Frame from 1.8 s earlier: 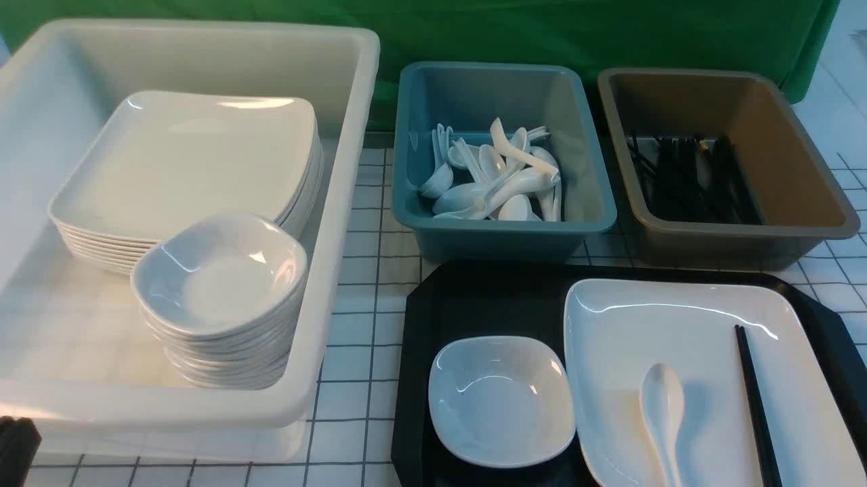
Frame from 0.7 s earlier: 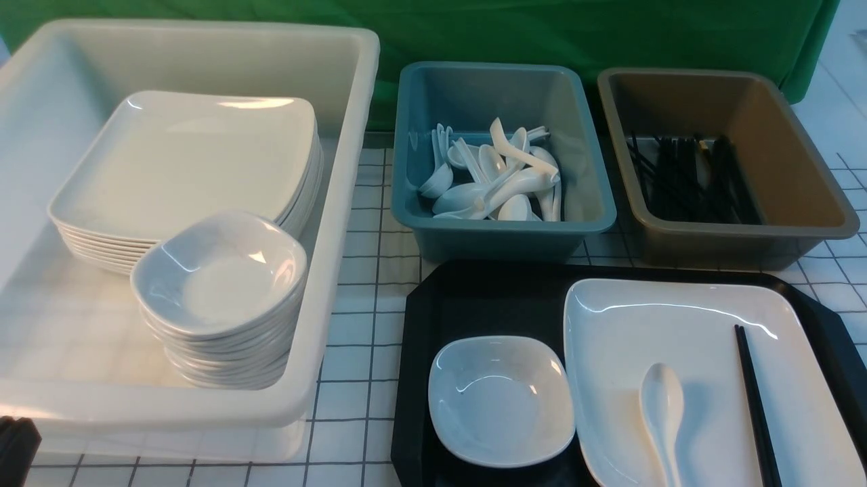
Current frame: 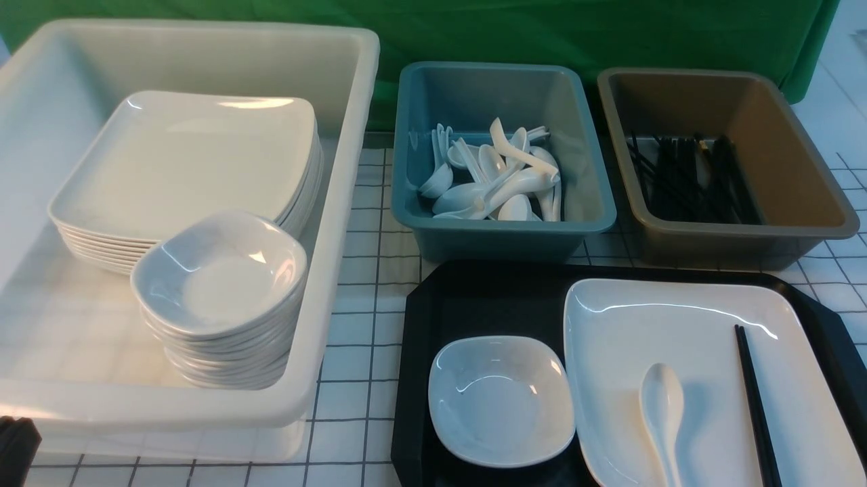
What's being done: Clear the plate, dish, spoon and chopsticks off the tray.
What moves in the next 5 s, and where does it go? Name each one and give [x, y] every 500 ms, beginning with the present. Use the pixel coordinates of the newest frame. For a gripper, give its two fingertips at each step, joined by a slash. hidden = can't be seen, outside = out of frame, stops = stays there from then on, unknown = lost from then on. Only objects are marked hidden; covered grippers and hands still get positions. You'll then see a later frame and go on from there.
black chopsticks: [759, 413] [759, 413] [759, 413] [759, 413] [760, 409] [754, 245] [733, 104] [688, 175] stops
robot's right gripper: outside outside outside [737, 462]/[790, 463] [758, 465]/[791, 464] [787, 315]/[807, 314] [712, 77]/[728, 77] [703, 142]/[732, 143] [851, 244]/[855, 244] [683, 457]/[725, 447] [642, 478]/[682, 470]

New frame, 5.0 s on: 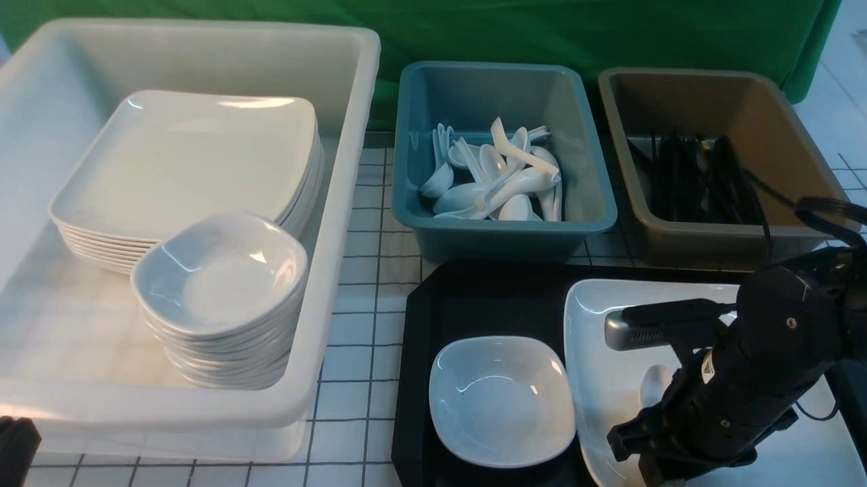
white soup spoon: [664, 425] [641, 280] [516, 92] [470, 154] [461, 166] [461, 166] [461, 166] [461, 166] hidden hidden hidden
small white dish: [501, 402] [501, 402] [501, 402] [501, 402] [501, 402] [501, 402] [501, 402] [501, 402] [501, 402] [501, 402] [536, 325]
robot's left gripper: [20, 430]/[24, 430] [20, 430]/[23, 430] [20, 430]/[23, 430] [20, 430]/[23, 430] [17, 426]/[20, 426] outside [94, 276]/[97, 276] [445, 354]/[459, 357] [473, 313]/[514, 343] [479, 342]/[504, 378] [485, 363]/[490, 370]
robot's right gripper: [642, 478]/[682, 470] [626, 329]/[648, 326] [496, 119]/[520, 116] [593, 42]/[597, 41] outside outside outside outside stops

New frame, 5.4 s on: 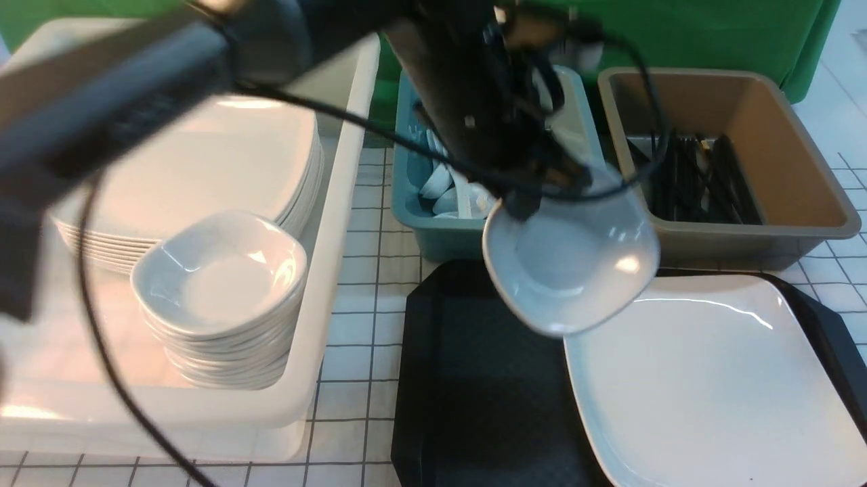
small white dish: [570, 248] [353, 104] [189, 217] [211, 265] [221, 268] stops
large white square plate: [709, 386] [709, 386] [709, 386] [709, 386] [709, 386] [709, 386] [709, 386] [709, 386] [686, 379] [650, 373] [626, 372]
robot's left gripper: [529, 206]/[529, 206] [237, 90]/[238, 90] [133, 229]/[134, 229] [134, 289]/[168, 270] [60, 274]/[141, 247] [102, 188]/[108, 187] [117, 300]/[118, 300] [120, 308]/[123, 307] stops
robot's right gripper: outside outside outside outside outside outside outside [830, 461]/outside [815, 468]/outside [722, 447]/[781, 464] [729, 426]/[786, 433]

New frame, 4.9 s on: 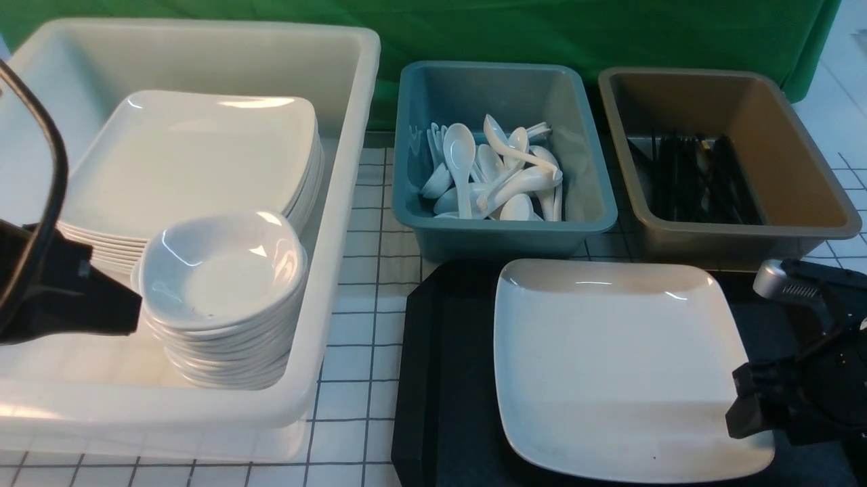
large white square plate: [626, 372] [624, 375] [629, 381] [662, 348] [670, 237] [471, 59] [188, 8] [160, 50] [154, 67] [175, 141] [179, 151]
robot's left gripper: [118, 308]/[127, 307] [120, 306]/[130, 305] [119, 306]/[131, 305] [119, 306]/[131, 305] [58, 291]/[72, 291] outside outside outside outside outside outside
robot's right gripper: [734, 424]/[793, 431] [733, 423]/[757, 427] [757, 418]/[770, 421] [811, 383]/[820, 384] [858, 201]/outside [666, 30]/[671, 37] [368, 12]/[375, 20] [285, 93]/[290, 100] [273, 103]/[280, 112] [268, 115]/[283, 136] [266, 107]/[293, 131]

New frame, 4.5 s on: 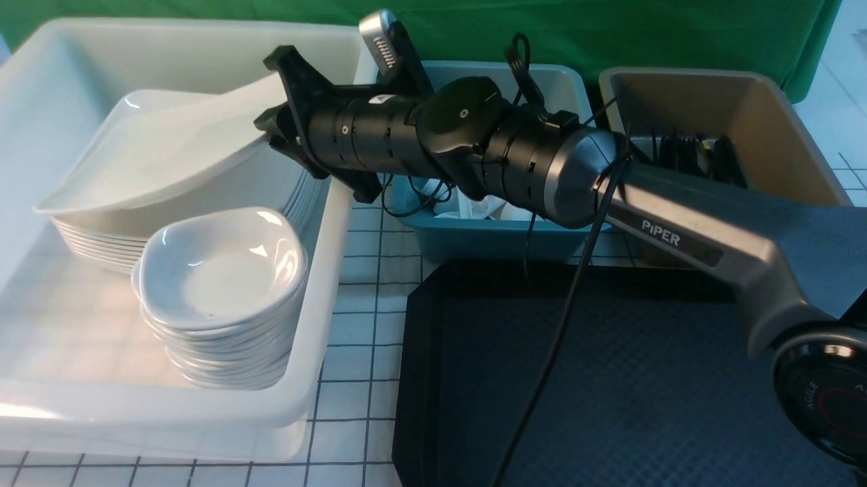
robot's left gripper: outside outside outside outside outside outside outside outside [32, 318]/[34, 320] outside outside
robot's right gripper: [267, 116]/[282, 137] [266, 104]/[295, 130] [360, 55]/[366, 57] outside outside outside outside outside stops

